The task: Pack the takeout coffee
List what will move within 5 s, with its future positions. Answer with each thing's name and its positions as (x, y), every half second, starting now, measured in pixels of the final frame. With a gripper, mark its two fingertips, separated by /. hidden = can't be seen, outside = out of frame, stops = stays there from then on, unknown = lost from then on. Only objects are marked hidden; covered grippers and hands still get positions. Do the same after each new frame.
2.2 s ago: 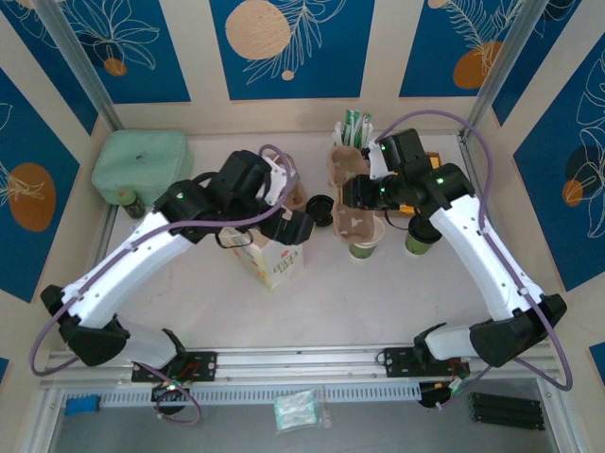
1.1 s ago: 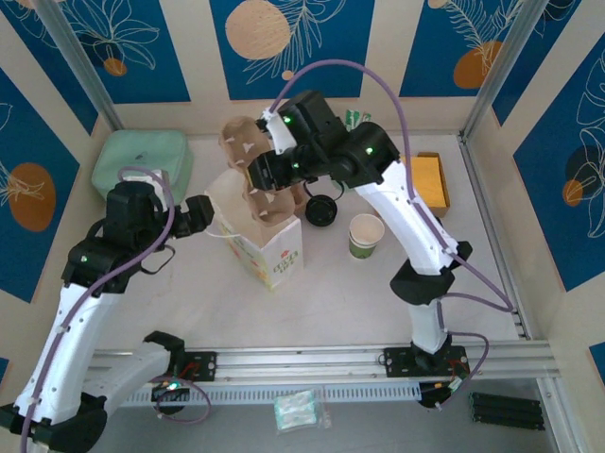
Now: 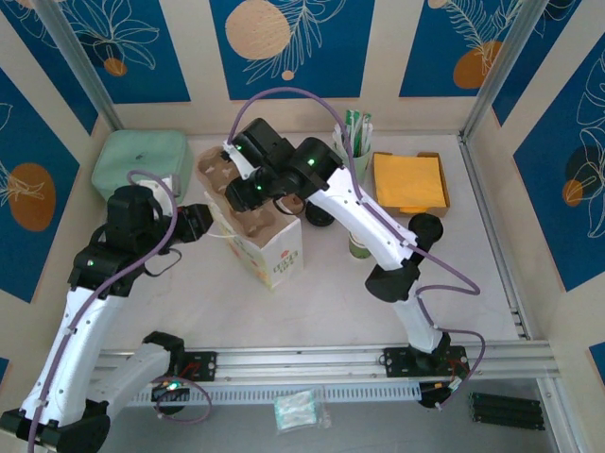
brown pulp cup carrier: (236, 193) (240, 197) (246, 202) (249, 209) (251, 217) (255, 222) (258, 226) (258, 227) (259, 230) stops
robot's right gripper: (235, 199)/(246, 192) (239, 202)/(250, 194) (245, 206)/(256, 198) (249, 213)/(260, 205) (250, 223)/(261, 216) (254, 226)/(265, 218) (258, 234)/(269, 226) (259, 235)/(269, 227) (257, 235)/(269, 229) (256, 239)/(268, 233) (260, 244)/(271, 238)

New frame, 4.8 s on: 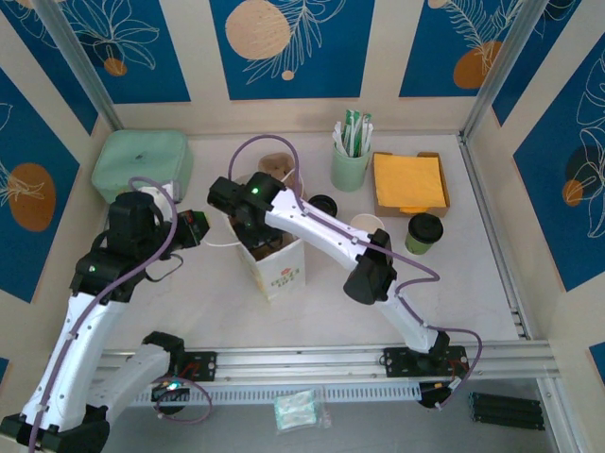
robot's right gripper: (259, 243)/(270, 237) (262, 246)/(273, 241) (265, 251)/(276, 246) (267, 252)/(278, 248) (269, 254)/(280, 251) (266, 258)/(283, 253) (255, 251)/(281, 243) (245, 234)/(273, 226) (242, 226)/(270, 217) stops

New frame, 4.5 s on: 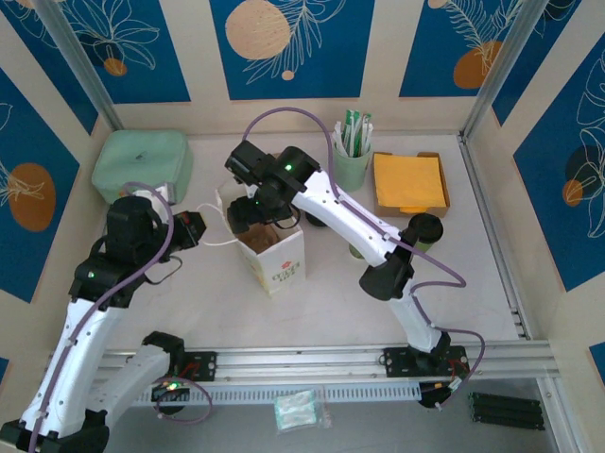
robot's left gripper: (202, 217)/(203, 217) (202, 214)/(203, 214) (200, 211)/(203, 210) (191, 207)/(206, 203) (176, 202)/(209, 195) (182, 196)/(212, 188) (224, 193)/(255, 192) (262, 191)/(296, 197) (279, 196)/(315, 206) (294, 199)/(329, 211) (300, 197)/(334, 209)
robot's right gripper: (242, 227)/(270, 217) (243, 229)/(271, 217) (244, 231)/(272, 218) (244, 232)/(273, 219) (249, 229)/(278, 215) (265, 228)/(295, 214) (301, 218)/(333, 210) (359, 208)/(391, 210) (408, 210)/(439, 221) (421, 215)/(449, 229) (417, 217)/(445, 230)

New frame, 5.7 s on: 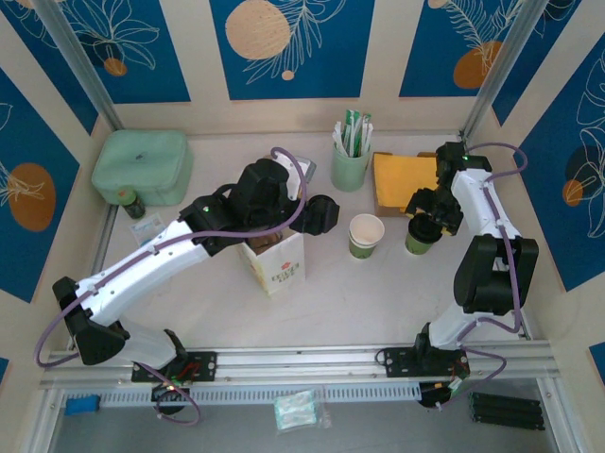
green cup with black lid: (423, 234) (420, 234) (417, 235) (400, 245) (382, 257) (371, 270) (358, 282) (345, 291) stops
robot's left gripper: (302, 198)/(336, 210) (302, 198)/(336, 211) (302, 200)/(335, 212) (297, 205)/(330, 217) (289, 206)/(322, 217) (281, 205)/(315, 216) (279, 204)/(313, 214) (273, 204)/(309, 215) stops
robot's right gripper: (416, 218)/(443, 230) (416, 219)/(442, 230) (411, 222)/(435, 231) (393, 230)/(417, 237) (376, 245)/(402, 248) (364, 259)/(391, 259) (347, 273)/(373, 270) (334, 281)/(359, 276) stops

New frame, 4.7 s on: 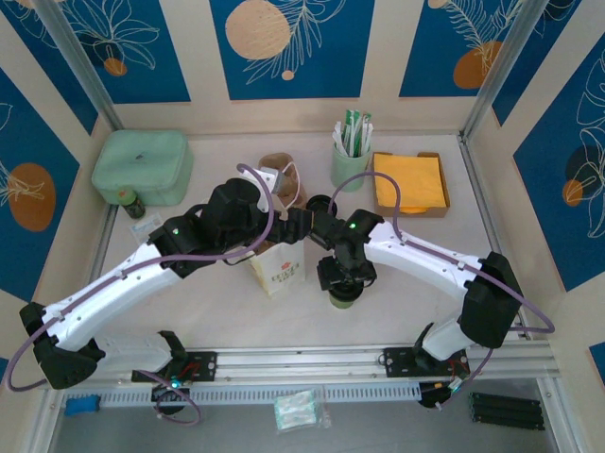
green cup with black lid: (344, 291) (348, 293) (348, 265) (338, 227) (313, 194) (272, 199) (261, 210) (258, 222) (258, 232) (258, 237) (258, 240)
robot's left gripper: (273, 204)/(308, 214) (273, 200)/(309, 210) (252, 197)/(289, 207) (200, 198)/(240, 201) (187, 215)/(227, 216) (190, 220)/(220, 221) (207, 224)/(215, 225) (212, 227)/(213, 227) stops
robot's right gripper: (333, 284)/(361, 277) (338, 284)/(362, 278) (342, 259)/(368, 254) (350, 225)/(378, 221) (316, 191)/(344, 185) (269, 196)/(295, 189) (255, 207)/(280, 199) (251, 219)/(275, 209) (250, 228)/(273, 217) (252, 234)/(274, 221) (252, 238)/(271, 224)

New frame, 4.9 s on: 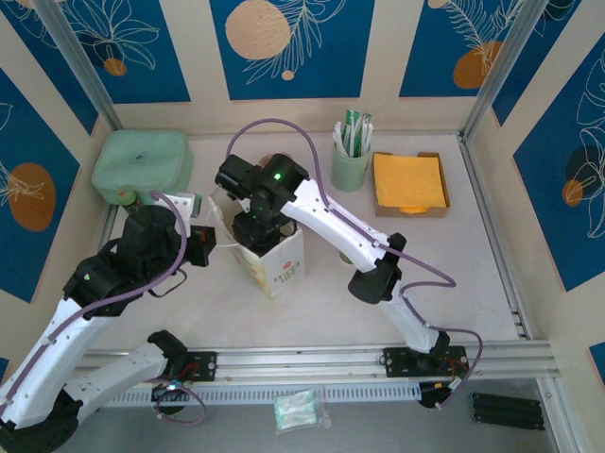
robot's right gripper: (252, 237)/(272, 223) (252, 239)/(272, 225) (255, 245)/(274, 231) (256, 255)/(275, 242) (256, 255)/(275, 242) (256, 255)/(275, 241) (256, 254)/(275, 241) (256, 250)/(275, 237) (261, 250)/(280, 237) stops

